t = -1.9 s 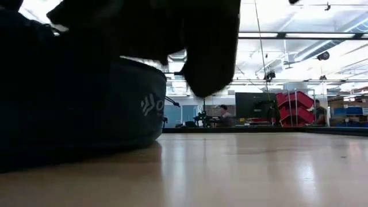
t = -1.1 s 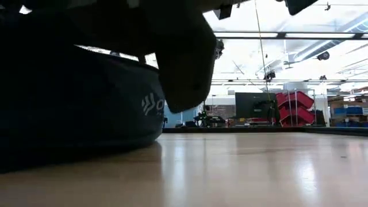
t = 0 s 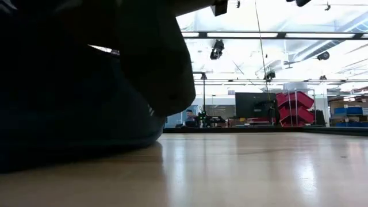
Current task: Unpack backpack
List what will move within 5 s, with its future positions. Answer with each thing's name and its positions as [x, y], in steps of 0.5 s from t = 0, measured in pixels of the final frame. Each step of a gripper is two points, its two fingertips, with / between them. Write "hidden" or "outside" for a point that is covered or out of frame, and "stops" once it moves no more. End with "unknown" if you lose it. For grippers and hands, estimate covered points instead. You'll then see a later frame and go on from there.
dark navy backpack: [72, 101] [72, 101] [74, 98] [77, 96] [79, 94] [78, 96] [77, 99] stops
right gripper: [17, 12]/[28, 29] [20, 14]/[26, 23] [67, 26]/[70, 30] [115, 37]/[115, 37] [146, 45]/[144, 41] [113, 39]/[112, 35] [80, 33]/[80, 29] [52, 27]/[53, 23] [44, 22]/[43, 17] [32, 15]/[29, 9] outside

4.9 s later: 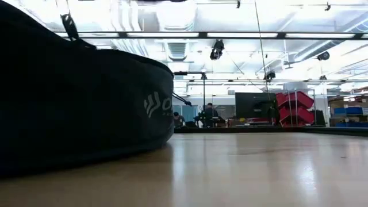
dark navy backpack: [76, 99] [76, 101] [75, 102] [75, 103] [75, 104] [75, 105] [75, 106] [78, 114] [82, 123] stops
right gripper: outside [148, 59]/[143, 53] [114, 39]/[119, 52] [81, 19]/[95, 51] [62, 21]/[76, 50] [59, 33]/[71, 52] [67, 40]/[81, 56] [87, 54]/[97, 70] [107, 68]/[114, 84] [109, 106]/[110, 106] [113, 82]/[110, 77]

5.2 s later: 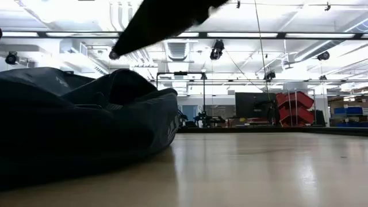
right gripper: [114, 57]/[112, 52] [88, 93]/[86, 88] [91, 118]/[88, 113] [106, 110]/[102, 103] [84, 97]/[79, 89] [59, 133]/[54, 124] [93, 127]/[86, 118] [107, 115]/[102, 110] [102, 150]/[96, 145] [123, 141]/[118, 135] [160, 97]/[156, 92]

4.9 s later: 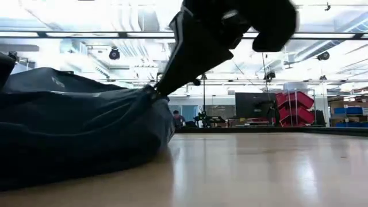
dark navy backpack: [76, 126] [73, 123] [71, 121] [68, 115] [63, 101] [64, 99] [67, 106] stops
left gripper: outside outside outside outside [64, 36]/[65, 32] [106, 33]/[104, 23] [141, 34]/[138, 18] [132, 33]/[134, 24] [117, 41]/[118, 39] [101, 36]/[101, 33] [95, 41]/[95, 39]
right gripper: [156, 97]/[153, 91] [173, 99]/[168, 96] [174, 106]/[168, 101] [196, 105]/[192, 102] [214, 93]/[209, 88] [234, 92]/[224, 86] [253, 69]/[245, 65] [268, 44]/[266, 41] [282, 44]/[281, 41] [292, 36]/[290, 32] [294, 45]/[293, 41]

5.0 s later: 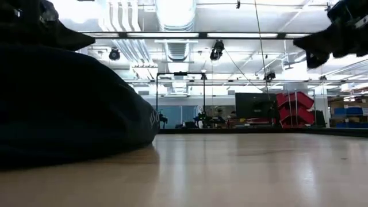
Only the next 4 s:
left gripper: [95, 41]/[95, 39] [96, 54]/[96, 51] [97, 57]/[97, 54] [86, 61]/[86, 58] [72, 63]/[72, 61] [66, 64]/[66, 62] stops
right gripper: [294, 45]/[293, 41] [299, 51]/[297, 47] [298, 63]/[296, 59] [297, 65]/[296, 61] stops

